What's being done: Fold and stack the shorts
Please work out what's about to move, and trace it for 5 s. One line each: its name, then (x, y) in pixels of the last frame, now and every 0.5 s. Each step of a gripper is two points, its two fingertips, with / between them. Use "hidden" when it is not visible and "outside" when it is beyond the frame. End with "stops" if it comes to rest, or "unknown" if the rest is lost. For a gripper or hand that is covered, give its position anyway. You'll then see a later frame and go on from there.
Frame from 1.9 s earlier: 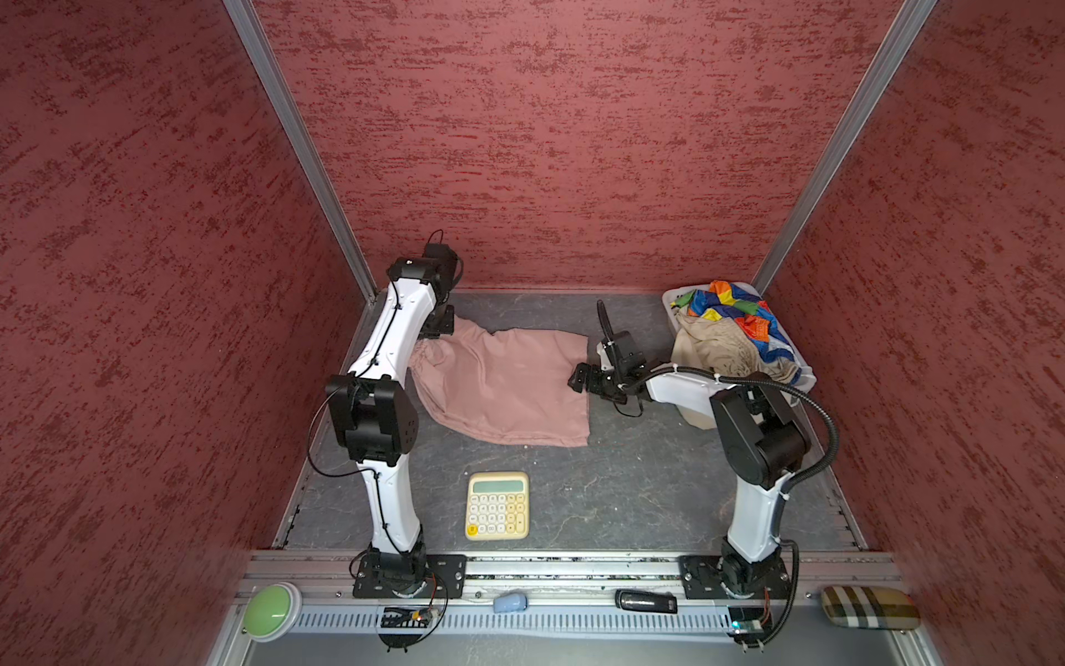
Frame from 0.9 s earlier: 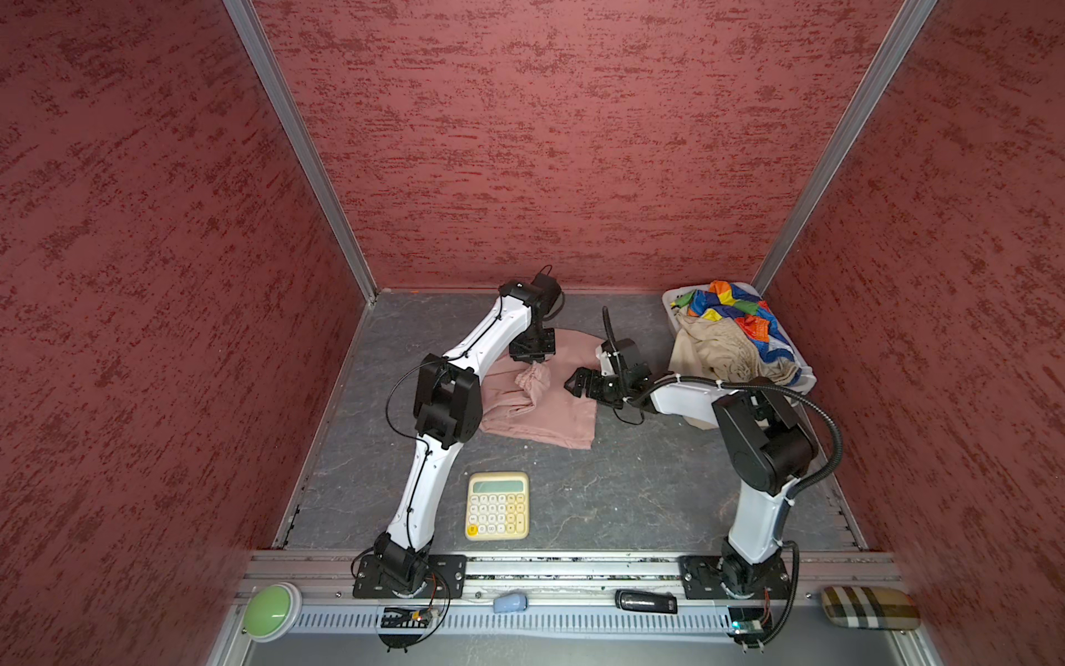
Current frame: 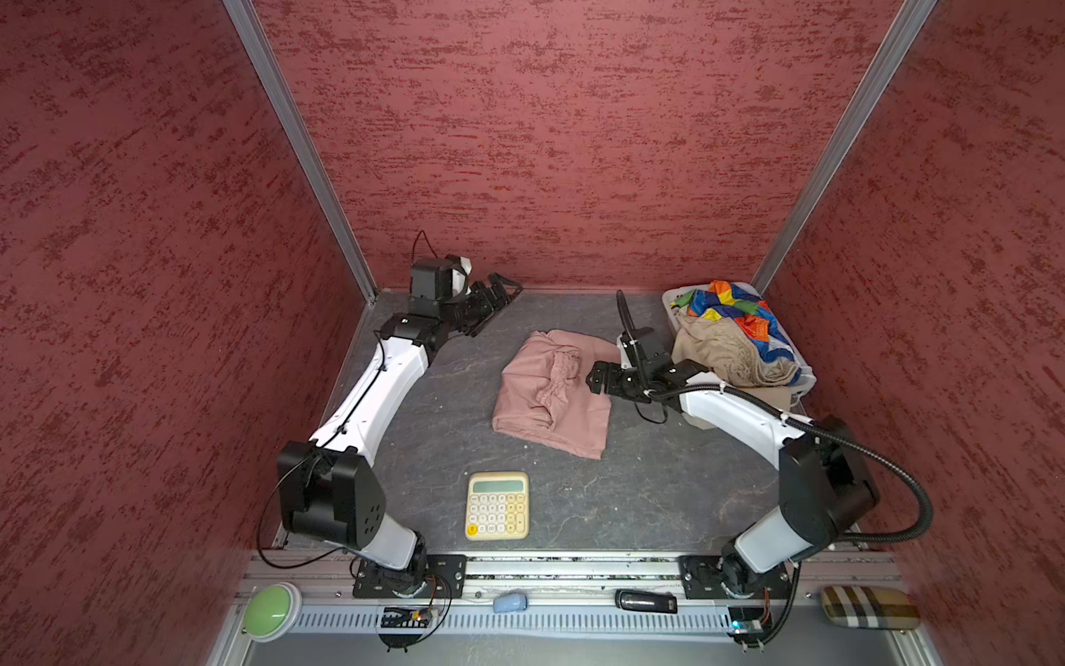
pink shorts: (557, 393) (565, 392) (578, 395) (592, 401) (590, 402) (589, 402) (586, 395) (582, 391) (586, 392) stops
robot's left gripper: (497, 313)/(521, 289) (484, 369)/(503, 340) (491, 369)/(508, 340) (527, 377)/(545, 350) (558, 371)/(574, 343) (547, 372)/(558, 343) (547, 365)/(557, 337) (541, 348)/(547, 317) (554, 399)/(556, 365) (546, 370)/(555, 339) (567, 355)/(581, 328)
robot's right gripper: (586, 381)/(621, 388) (534, 396)/(571, 386) (572, 381)/(574, 381) (618, 418)/(623, 419) (594, 373)/(632, 381) (579, 405)/(617, 401) (629, 394)/(670, 395) (587, 368)/(628, 368) (611, 407)/(651, 406) (622, 404)/(662, 407) (574, 368)/(604, 378)

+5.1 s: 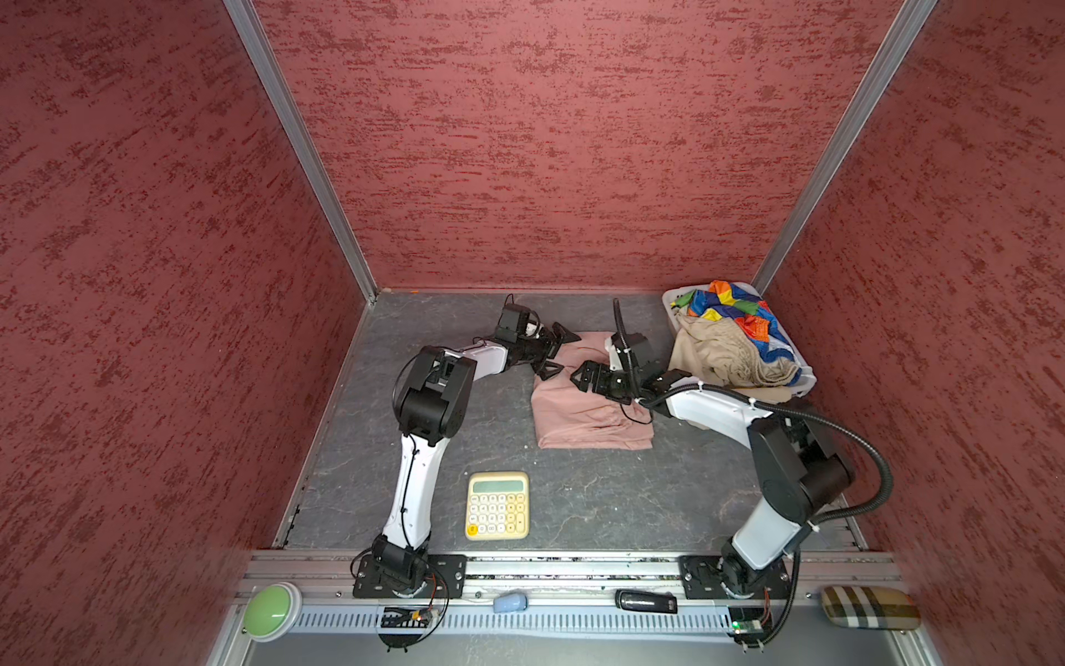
pink shorts: (592, 393) (598, 395) (602, 396) (600, 395) (556, 384) (468, 357) (429, 341) (422, 340) stops
robot's left gripper: (564, 366)/(579, 338) (546, 342)/(561, 315) (538, 363)/(567, 349) (548, 394)/(565, 390) (519, 384)/(521, 384) (406, 351)/(407, 351) (381, 330)/(383, 331) (352, 313)/(389, 315) (531, 268)/(570, 284) (603, 311)/(638, 333) (603, 307)/(640, 325)
robot's right gripper: (573, 377)/(603, 387) (586, 393)/(613, 404) (619, 361)/(649, 373) (629, 371)/(660, 384) (626, 368)/(656, 381) (569, 358)/(598, 365) (564, 338)/(592, 343) (654, 313)/(687, 327) (739, 347)/(772, 373) (743, 356)/(759, 368) (735, 325)/(736, 326)

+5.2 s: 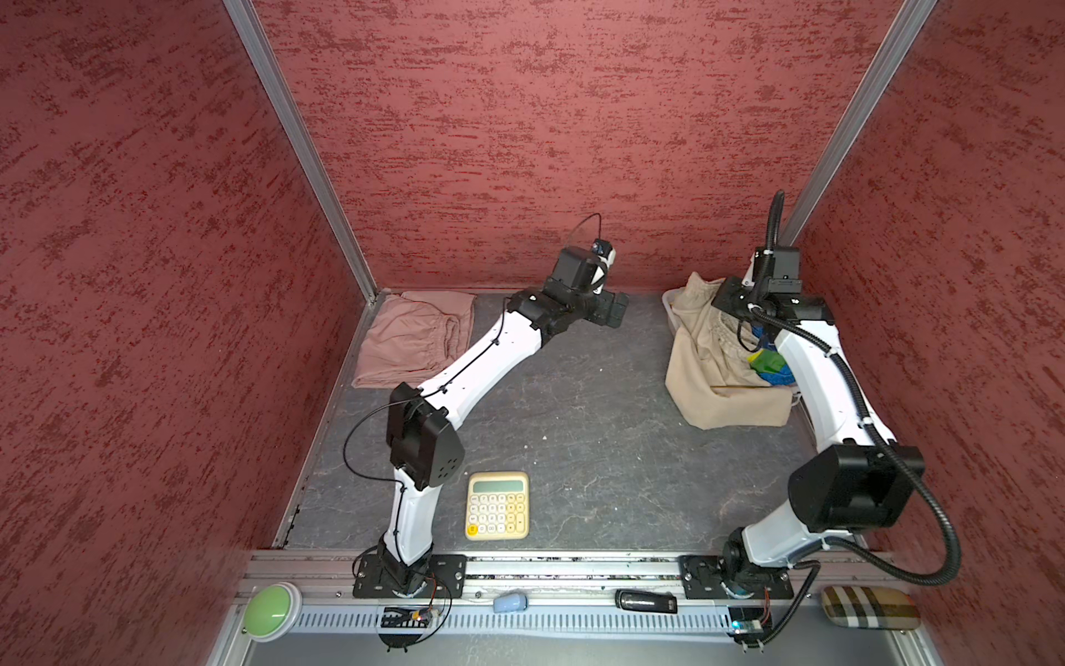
beige drawstring shorts: (716, 361) (612, 270) (543, 336) (553, 365) (555, 366) (552, 358) (580, 347) (582, 364) (584, 381) (580, 376) (568, 370)
robot's left gripper: (585, 287)/(625, 301) (501, 267)/(541, 262) (458, 287)/(494, 274) (507, 340)/(537, 324) (537, 363)/(568, 349) (509, 332)/(540, 314) (521, 348)/(552, 333) (538, 362)/(570, 347) (544, 375)/(575, 360) (554, 404)/(587, 391) (580, 381)/(604, 358)
robot's right gripper: (727, 295)/(729, 296) (603, 185)/(605, 185) (636, 305)/(647, 309) (635, 348)/(669, 358) (643, 392)/(647, 393) (607, 267)/(607, 268) (612, 322)/(619, 327) (622, 348)/(654, 362) (624, 356)/(654, 367) (622, 343)/(623, 343) (591, 306)/(623, 315)

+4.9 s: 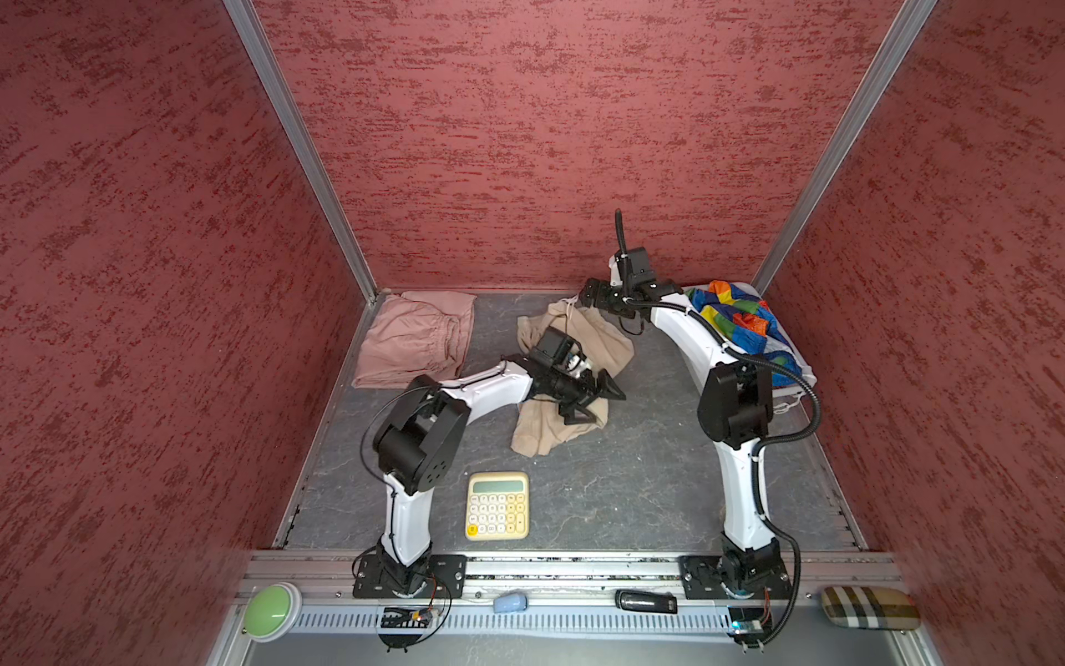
beige drawstring shorts: (569, 370) (564, 373) (565, 372) (568, 370) (589, 353) (569, 308) (564, 383) (561, 396) stops
robot's left gripper: (596, 417)/(623, 396) (528, 341)/(547, 316) (512, 346)/(541, 330) (530, 327)/(543, 322) (520, 294)/(521, 293) (492, 283)/(493, 282) (456, 391)/(471, 365) (461, 340)/(489, 320) (462, 356)/(495, 358) (461, 352)/(485, 354) (471, 367)/(473, 367)
robot's right gripper: (584, 294)/(615, 303) (587, 376)/(620, 385) (577, 418)/(610, 427) (579, 413)/(594, 418) (629, 341)/(630, 341) (656, 326)/(657, 326) (626, 407)/(662, 411) (617, 335)/(649, 347) (615, 333)/(645, 345) (615, 335)/(644, 348) (622, 317)/(652, 330)

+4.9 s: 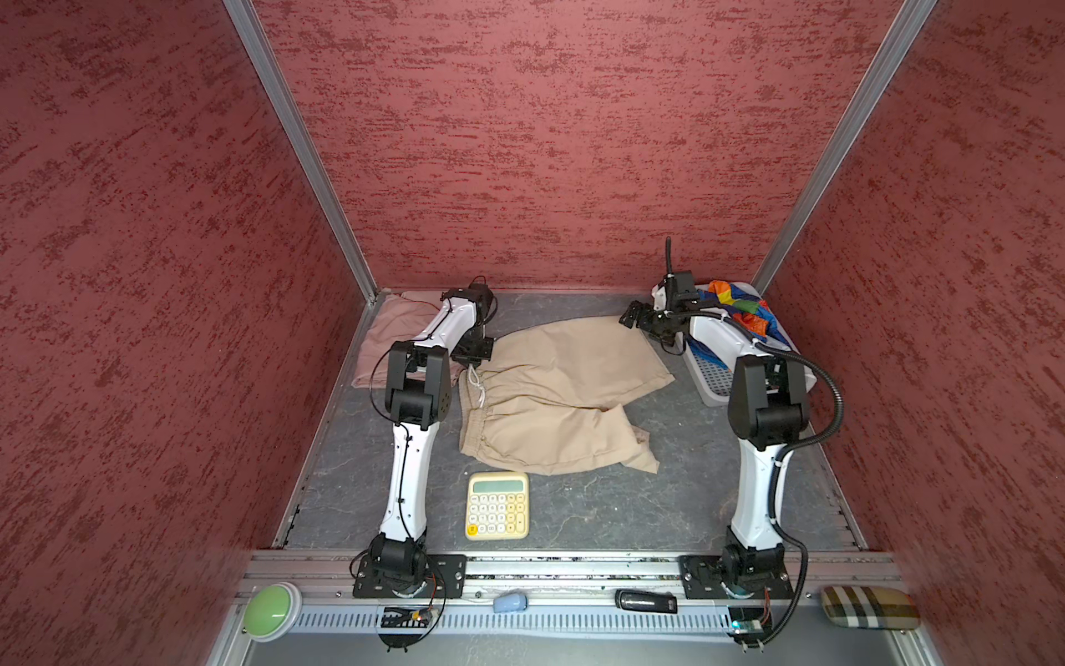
beige drawstring shorts: (559, 395) (558, 394) (557, 390) (558, 395) (559, 411) (559, 411) (560, 411) (559, 360) (599, 265) (596, 288) (576, 362)
robot's left gripper: (469, 367)/(474, 368) (477, 353)/(479, 353) (480, 324)/(482, 325) (465, 361)/(467, 361) (469, 365)/(470, 364) (471, 365)/(473, 365) (471, 365)/(473, 365) (473, 335)/(474, 334) (481, 221)/(483, 220) (433, 194)/(435, 194) (485, 290)/(487, 289)
robot's right gripper: (621, 320)/(650, 334) (620, 314)/(649, 324) (635, 317)/(636, 317) (651, 395)/(665, 400) (635, 356)/(665, 373) (633, 361)/(655, 371) (644, 373)/(652, 376) (648, 322)/(648, 323) (773, 162)/(774, 162) (847, 126)/(848, 126) (680, 251)/(681, 251)

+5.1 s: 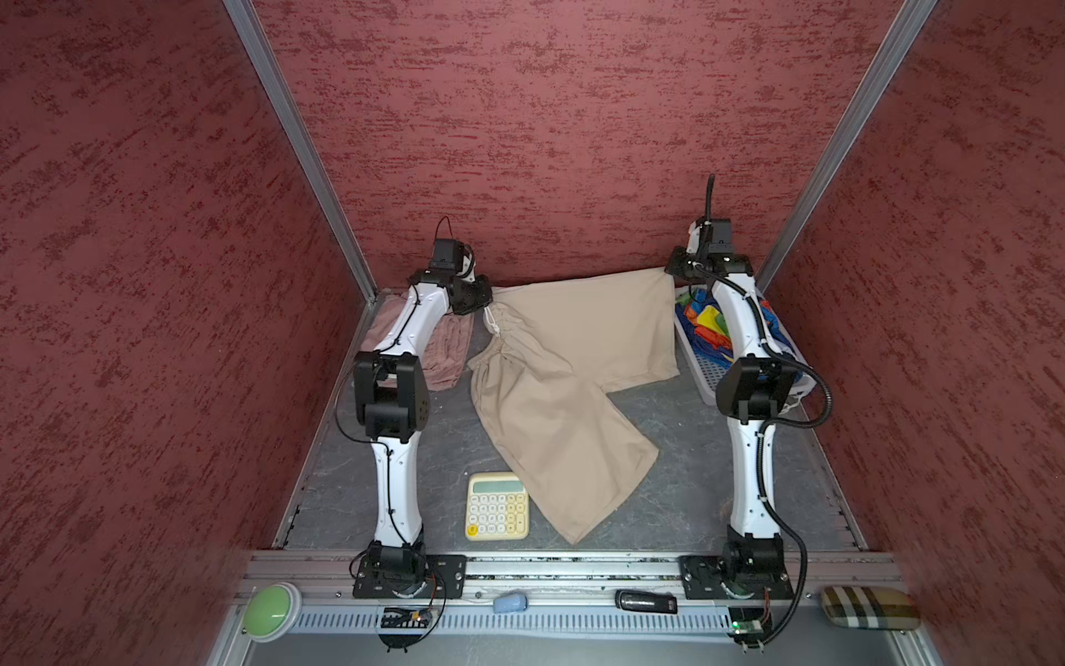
robot's left gripper: (488, 299)/(490, 298) (486, 288)/(487, 287) (474, 352)/(484, 344) (470, 348)/(477, 316) (496, 346)/(485, 310) (481, 336)/(472, 299) (486, 340)/(482, 322) (484, 345)/(480, 328) (489, 343)/(487, 334) (491, 286)/(491, 285) (488, 307)/(487, 305)
robot's right gripper: (678, 260)/(679, 261) (687, 256)/(688, 256) (646, 411)/(647, 411) (645, 390)/(645, 390) (647, 387)/(647, 387) (647, 379)/(648, 379) (654, 378)/(654, 378) (673, 365)/(674, 365) (684, 361)/(684, 361) (697, 333)/(697, 334) (657, 379)/(658, 379)

